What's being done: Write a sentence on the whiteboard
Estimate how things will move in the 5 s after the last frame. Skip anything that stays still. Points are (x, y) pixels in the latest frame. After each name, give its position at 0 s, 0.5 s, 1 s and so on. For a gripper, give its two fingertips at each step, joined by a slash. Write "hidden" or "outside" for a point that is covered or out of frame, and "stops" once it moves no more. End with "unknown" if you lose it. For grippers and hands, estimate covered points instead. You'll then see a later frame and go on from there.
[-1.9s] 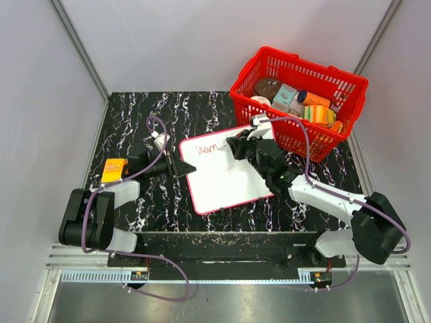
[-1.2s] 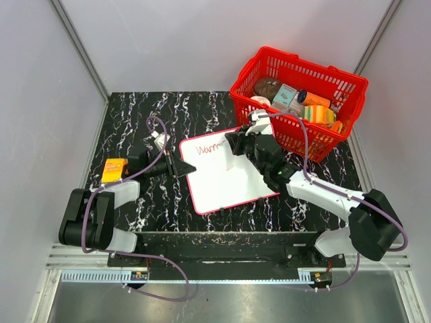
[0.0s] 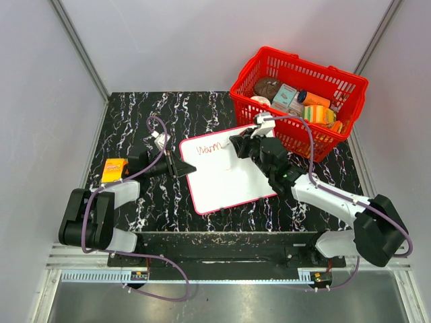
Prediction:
robot's right gripper: (233, 136)/(234, 136) (233, 134)/(234, 134) (233, 133)/(234, 132) (234, 132)/(235, 132) (239, 129)/(239, 129) (239, 129)/(239, 129) (236, 127)/(237, 127) (236, 128)/(236, 128) (237, 133)/(237, 133) (238, 137)/(238, 137) (239, 136)/(240, 136)

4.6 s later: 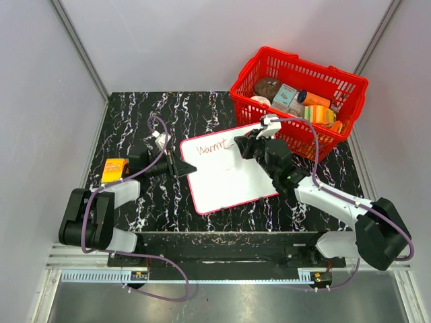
red marker pen: (238, 140) (240, 139) (242, 129) (241, 129) (243, 133) (244, 139) (243, 137) (243, 134) (244, 133) (247, 135) (250, 137)
robot's right gripper: (238, 137)/(238, 137) (239, 136)/(240, 136) (242, 123)/(243, 123) (241, 124)/(242, 124) (242, 129)/(243, 129) (244, 137)/(244, 137) (242, 134)/(243, 134) (242, 129)/(243, 129) (244, 130)/(245, 130) (246, 132)/(247, 132) (249, 136)/(249, 136)

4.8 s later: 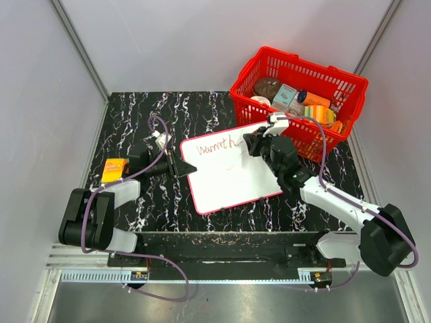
red marker pen: (248, 137) (254, 137) (255, 137) (256, 138) (258, 133) (258, 129) (256, 130) (257, 134) (258, 135) (257, 128) (258, 127)
robot's right gripper: (247, 135)/(248, 135) (254, 133)/(255, 133) (256, 134)/(256, 134) (256, 136)/(256, 136) (258, 128)/(259, 128) (258, 128)/(258, 128) (256, 127)/(256, 127) (256, 128)/(256, 128) (258, 134)/(258, 134) (256, 124)/(257, 124) (256, 124)/(256, 124)

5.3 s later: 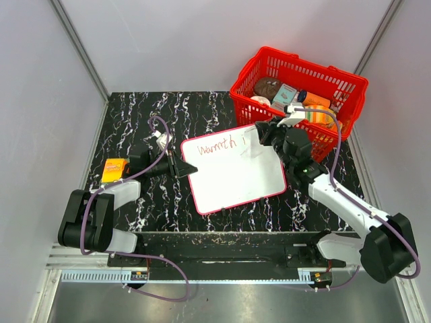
red marker pen: (259, 126) (259, 127) (259, 130) (259, 135) (259, 134) (259, 130) (261, 129) (264, 130) (268, 132) (270, 135) (265, 144)
robot's left gripper: (196, 169)/(197, 169) (196, 169)/(197, 169) (196, 169)/(197, 169) (196, 169)/(197, 169) (196, 169)/(197, 169) (196, 169)/(197, 169) (196, 169)/(197, 169) (196, 169)/(197, 169) (196, 169)/(197, 169) (187, 166)/(196, 170) (184, 172)/(195, 176)
robot's right gripper: (259, 122)/(260, 122) (259, 124)/(260, 124) (259, 128)/(259, 128) (260, 132)/(260, 132) (260, 131)/(260, 131) (259, 127)/(259, 127) (261, 126)/(262, 126) (263, 129)/(264, 129) (266, 132)/(266, 132) (273, 131)/(273, 131) (268, 139)/(268, 139)

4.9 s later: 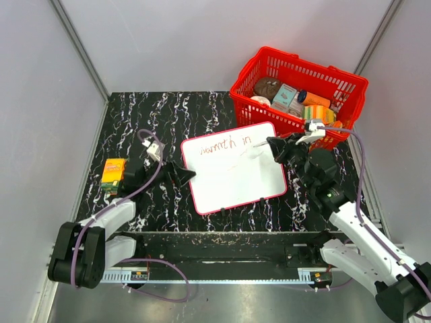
red marker pen: (269, 142) (250, 153) (245, 153) (234, 154) (224, 153) (217, 155) (213, 156) (212, 156) (211, 157) (213, 158) (215, 158)
robot's left gripper: (183, 168)/(195, 172) (186, 178)/(195, 182) (191, 180)/(194, 180) (195, 173)/(196, 174) stops
robot's right gripper: (270, 137)/(271, 137) (249, 150)/(249, 150) (242, 152)/(243, 151) (230, 152)/(231, 152) (218, 151)/(219, 151) (210, 154)/(211, 153) (207, 154)/(208, 154) (207, 153)/(207, 153) (207, 156)/(207, 156) (209, 161)/(209, 160) (212, 160)/(212, 160)

